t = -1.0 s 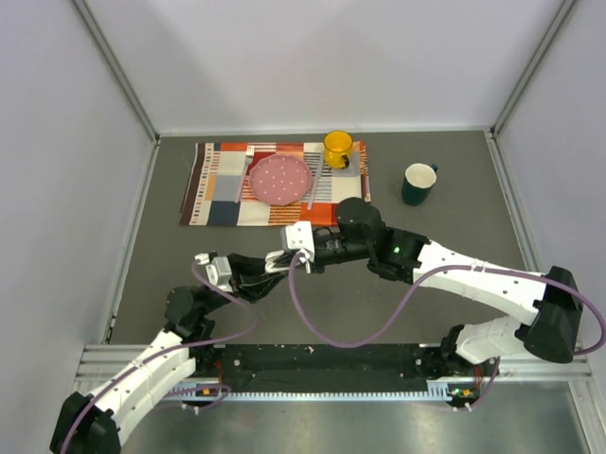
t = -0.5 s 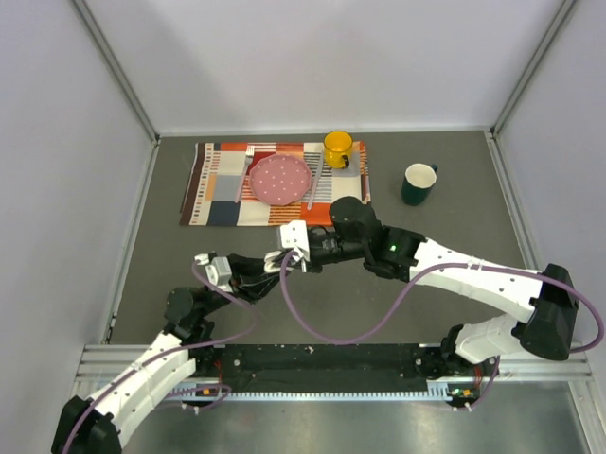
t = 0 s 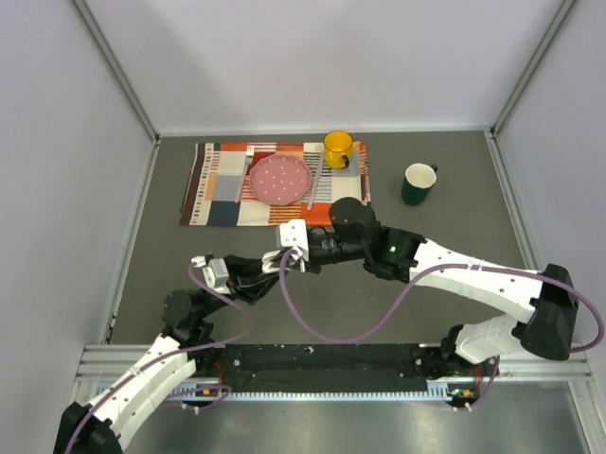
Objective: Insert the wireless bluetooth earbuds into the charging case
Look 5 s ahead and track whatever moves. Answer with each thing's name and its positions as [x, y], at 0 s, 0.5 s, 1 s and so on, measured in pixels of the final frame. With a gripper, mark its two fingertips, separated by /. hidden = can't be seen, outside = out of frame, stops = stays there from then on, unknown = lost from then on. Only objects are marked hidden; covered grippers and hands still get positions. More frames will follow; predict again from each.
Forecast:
white oval charging case: [274, 261] [274, 259] [274, 259] [275, 261] [278, 266] [279, 265] [285, 266] [288, 261] [301, 252] [322, 258] [332, 253]
robot's left gripper: [282, 260]/[286, 269] [280, 258]/[284, 267] [280, 257]/[284, 266] [281, 259]/[285, 269] [285, 264]/[288, 274] [285, 260]/[288, 269] [290, 263]/[293, 271] [290, 262]/[294, 270] [304, 248]/[308, 251] [334, 263]/[338, 263] [339, 254]/[343, 252]
robot's right gripper: [272, 264]/[272, 262] [280, 269]/[279, 255] [292, 257]/[301, 223] [282, 230]/[305, 208] [280, 244]/[302, 224] [304, 254]/[326, 234] [298, 234]/[322, 218] [290, 251]/[314, 237] [341, 224]/[371, 225] [358, 227]/[386, 230] [358, 230]/[387, 233]

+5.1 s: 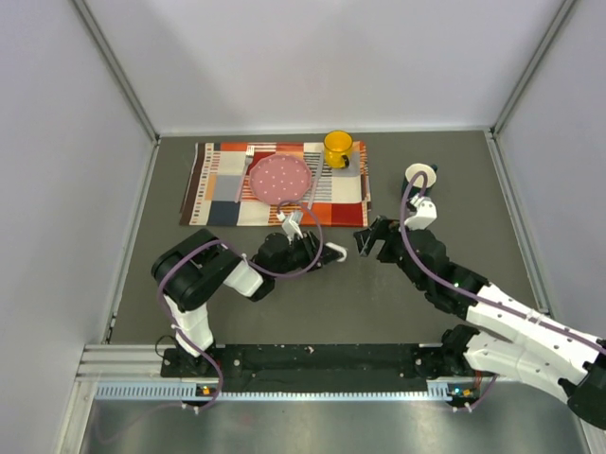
robot's left gripper: [338, 254]/[342, 253] [336, 257]/[341, 255] [336, 257]/[343, 254] [329, 256]/[343, 252] [318, 251]/[335, 248] [287, 233]/[309, 233] [254, 236]/[284, 239] [215, 236]/[244, 232] [214, 240]/[243, 234] [211, 237]/[240, 232] [205, 236]/[234, 228]
robot's right gripper: [357, 232]/[385, 234] [353, 237]/[381, 237] [351, 238]/[379, 239] [351, 239]/[379, 239] [351, 239]/[378, 239] [344, 247]/[369, 249] [378, 228]/[400, 240] [418, 226]/[449, 234] [432, 234]/[466, 241] [434, 231]/[469, 234] [434, 216]/[469, 222]

